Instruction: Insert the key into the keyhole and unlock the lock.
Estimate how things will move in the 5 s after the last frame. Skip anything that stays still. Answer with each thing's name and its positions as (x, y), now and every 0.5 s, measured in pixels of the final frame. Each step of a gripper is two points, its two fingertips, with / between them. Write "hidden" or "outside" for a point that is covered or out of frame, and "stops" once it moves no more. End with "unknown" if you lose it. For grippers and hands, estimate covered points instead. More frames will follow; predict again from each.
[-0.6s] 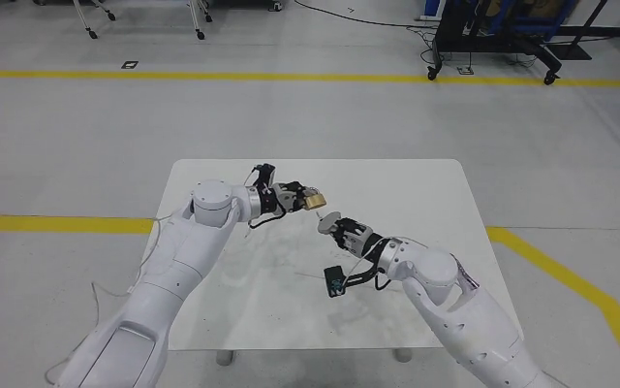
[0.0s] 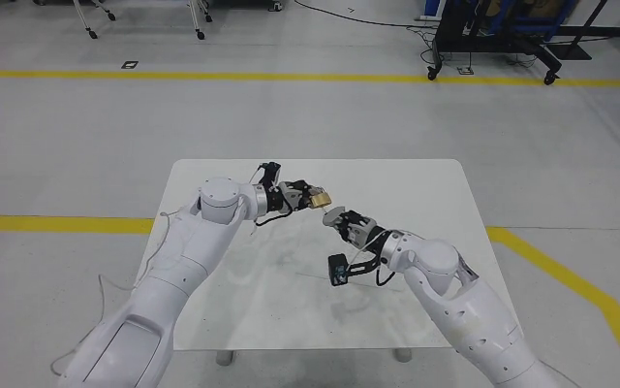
robot's right gripper: (326, 215)/(326, 215) (325, 212)/(325, 212) (328, 210)/(328, 210) (330, 208)/(330, 208) (325, 204)/(325, 204) (327, 210)/(327, 210) (326, 210)/(326, 209) (326, 209)/(325, 209) (325, 209)/(325, 209) (328, 206)/(328, 206) (333, 225)/(332, 188)

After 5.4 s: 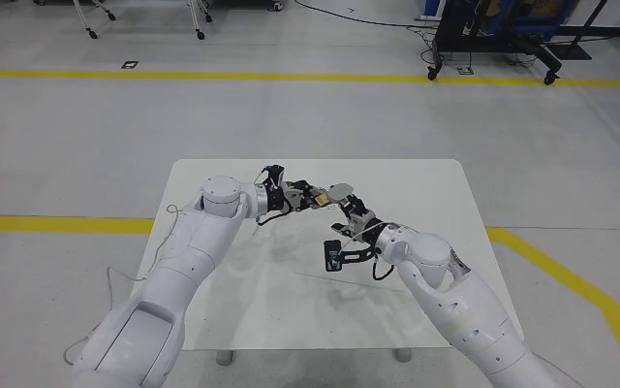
brass padlock: (322, 197) (315, 178) (315, 183) (315, 182) (316, 181) (317, 180) (319, 179) (330, 208) (336, 234) (335, 241) (333, 246)
small silver key: (329, 205) (324, 183) (324, 190) (324, 190) (324, 189) (325, 188) (329, 186) (334, 220) (340, 246) (344, 247) (348, 248)
robot's left gripper: (326, 193)/(326, 193) (316, 172)/(316, 171) (320, 176)/(320, 176) (319, 174)/(319, 173) (320, 174)/(320, 174) (320, 172)/(320, 172) (318, 170)/(318, 170) (326, 179)/(326, 179) (344, 237)/(345, 236) (328, 246)/(341, 241) (294, 202)/(331, 178)
robot's right gripper: (334, 229)/(333, 185) (326, 219)/(353, 172) (319, 200)/(331, 180) (318, 200)/(326, 185) (318, 195)/(322, 186) (324, 184)/(324, 184) (328, 183)/(330, 182) (330, 214)/(366, 165) (370, 206)/(419, 158) stops

